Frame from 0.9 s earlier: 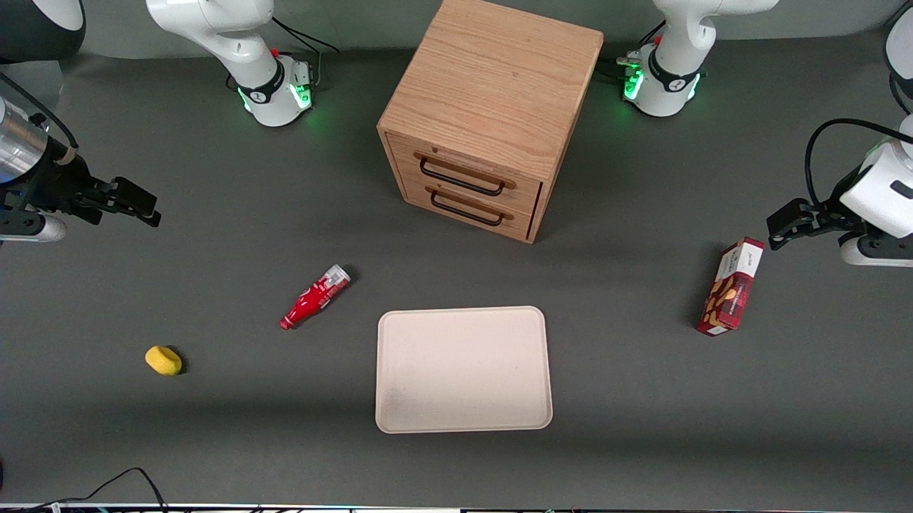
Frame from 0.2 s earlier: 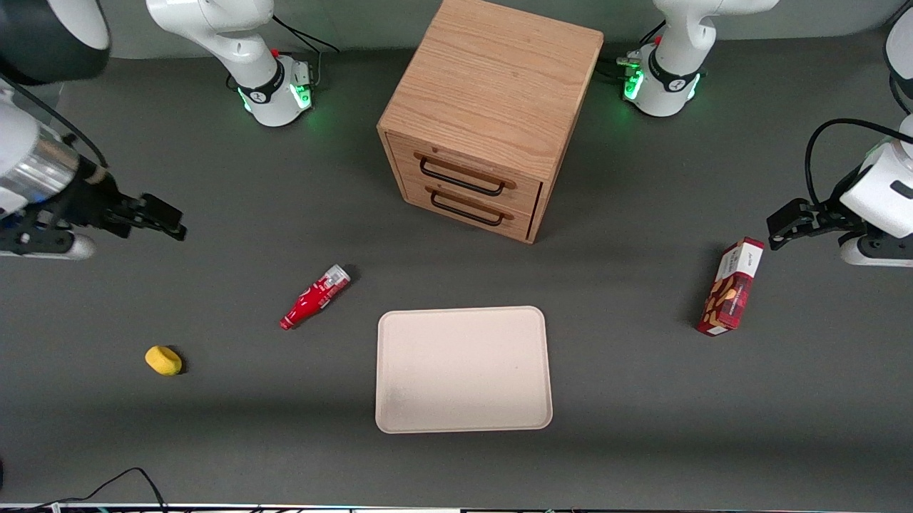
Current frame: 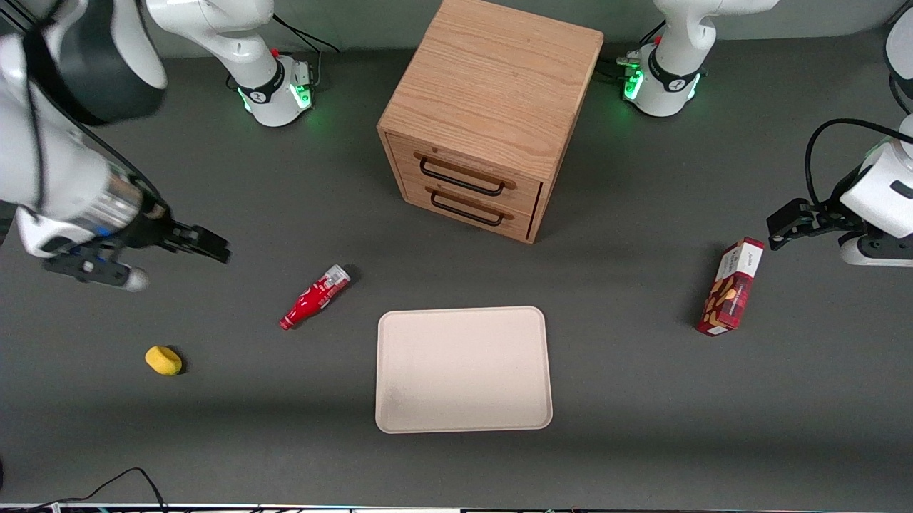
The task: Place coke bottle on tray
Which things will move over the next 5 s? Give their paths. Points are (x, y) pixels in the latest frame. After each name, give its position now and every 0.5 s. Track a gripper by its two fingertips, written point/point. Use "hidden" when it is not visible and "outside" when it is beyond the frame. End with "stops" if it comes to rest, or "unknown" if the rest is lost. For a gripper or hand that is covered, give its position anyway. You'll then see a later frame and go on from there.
red coke bottle: (315, 296) (315, 296) (315, 296) (315, 296) (315, 297) (313, 305) (311, 313) (325, 331) (372, 356) (383, 357) (391, 358)
gripper: (182, 249)/(228, 259) (270, 264)/(303, 291) (291, 273)/(314, 301) (309, 284)/(329, 313) (311, 286)/(328, 313) (316, 291)/(327, 308) (308, 302)/(321, 318) (317, 323)/(338, 335) (363, 348)/(387, 353) (371, 349)/(394, 350) (383, 349)/(406, 349)

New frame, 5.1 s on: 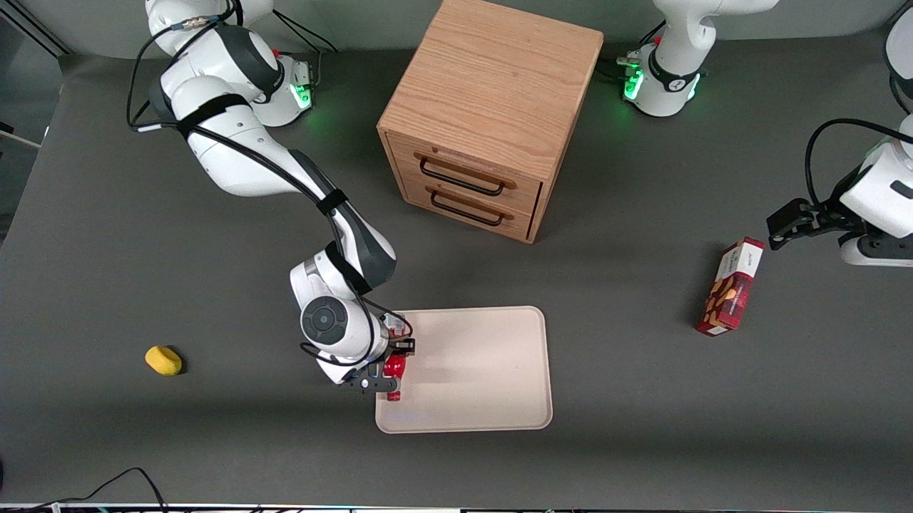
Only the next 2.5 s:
gripper: (384, 352)/(407, 352) (382, 358)/(406, 358) (375, 360)/(413, 359) (365, 364)/(406, 366) (276, 347)/(320, 354) (181, 284)/(231, 289)

